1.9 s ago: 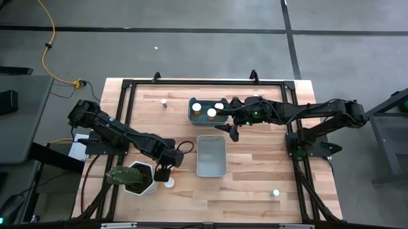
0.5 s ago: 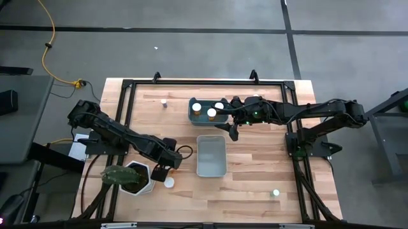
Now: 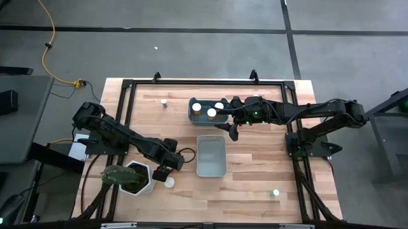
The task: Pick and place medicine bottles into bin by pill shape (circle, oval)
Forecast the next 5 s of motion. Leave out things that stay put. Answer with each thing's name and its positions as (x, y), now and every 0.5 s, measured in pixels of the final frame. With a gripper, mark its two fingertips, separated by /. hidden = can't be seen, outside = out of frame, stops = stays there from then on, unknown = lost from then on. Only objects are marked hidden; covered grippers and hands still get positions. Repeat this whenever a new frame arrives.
amber pill bottle with white cap: (171, 169) hidden (176, 139) (182, 128) (189, 115) (196, 102) (197, 107) (199, 111) (200, 116) stops
robot's left gripper: (172, 157)/(168, 169) (172, 159)/(169, 166) (174, 142)/(172, 150) (184, 109)/(186, 117) (187, 112)/(189, 119) (192, 99)/(194, 107) (200, 108)/(201, 116) (197, 111)/(197, 119) (196, 112)/(197, 119) (196, 111)/(196, 120) (195, 108)/(197, 118)
robot's right gripper: (215, 125)/(217, 114) (215, 125)/(217, 114) (215, 125)/(217, 114) (214, 125)/(216, 114) (214, 125)/(216, 114) (214, 114)/(216, 102) stops

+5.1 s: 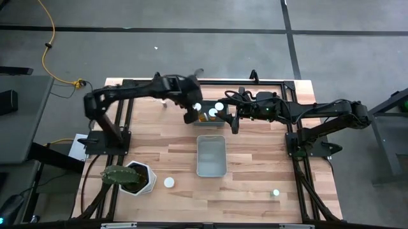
small bottle of green pills: (256, 98) (256, 98) (256, 98) (256, 98) (256, 98) (256, 98) (256, 98) (256, 98) (245, 101) (229, 110) (219, 125)
robot's left gripper: (195, 105)/(198, 114) (190, 100)/(192, 111) (181, 104)/(182, 116) (181, 104)/(182, 115) (181, 104)/(182, 115) (180, 102)/(182, 113) (180, 102)/(182, 113) (180, 102)/(182, 113) (180, 102)/(182, 113) (181, 104)/(182, 115) (181, 106)/(181, 117)
robot's right gripper: (215, 113)/(218, 102) (215, 114)/(218, 102) (215, 114)/(218, 102) (217, 105)/(223, 96) (251, 94)/(261, 91) (248, 96)/(258, 95) (250, 97)/(259, 97) (252, 98)/(258, 98) (250, 97)/(253, 96) (229, 115)/(229, 112) (222, 121)/(222, 117)

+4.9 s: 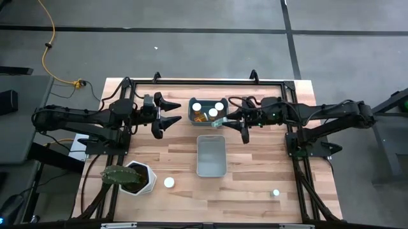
small bottle of green pills: (219, 122) (215, 136) hidden hidden hidden hidden (219, 146) stops
robot's right gripper: (223, 123)/(223, 119) (216, 137)/(215, 133) (218, 149)/(217, 144) (218, 149)/(217, 144) (216, 150)/(215, 141) (224, 134)/(225, 124) (224, 124)/(226, 115) (224, 125)/(226, 115) (225, 126)/(226, 118) (255, 159)/(260, 152) (272, 183)/(282, 180)

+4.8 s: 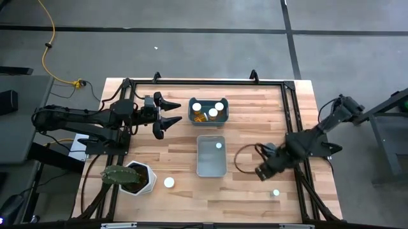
small bottle of green pills: (275, 193) hidden hidden hidden hidden (238, 140) (222, 125) (216, 134) hidden hidden hidden
robot's right gripper: (265, 174)/(274, 169) (273, 191)/(283, 188) (271, 197)/(281, 193) (272, 196)/(282, 193) (274, 195)/(279, 193) (255, 169)/(258, 167) (223, 124)/(224, 120) (218, 130)/(218, 126) (221, 153)/(221, 149) (220, 155)/(222, 152) (219, 156)/(222, 150)

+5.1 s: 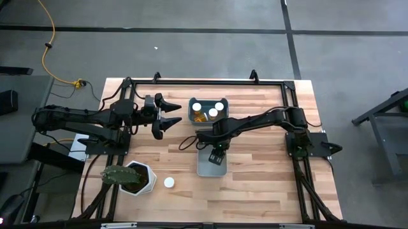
robot's left gripper: (182, 107)/(182, 118) (182, 108)/(182, 119) (182, 109)/(183, 120) (182, 109)/(183, 120) (182, 109)/(183, 120) (182, 109)/(183, 120) (182, 109)/(183, 120) (174, 99)/(180, 107) (154, 92)/(163, 94) (157, 95)/(167, 96) (159, 102)/(169, 102)
robot's right gripper: (218, 156)/(221, 149) (228, 149)/(230, 142) (221, 122)/(223, 115) stops

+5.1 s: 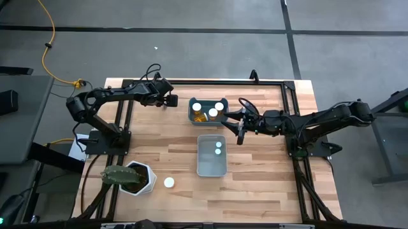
small bottle of pink pills: (164, 103) hidden hidden hidden hidden (178, 115) hidden hidden hidden hidden hidden
robot's left gripper: (159, 102)/(169, 103) (161, 102)/(167, 102) (163, 99)/(166, 99) (167, 85)/(169, 87) (175, 109)/(175, 112) (176, 113)/(176, 116) (179, 108)/(180, 110) (194, 108)/(196, 110) (195, 111)/(198, 114) stops

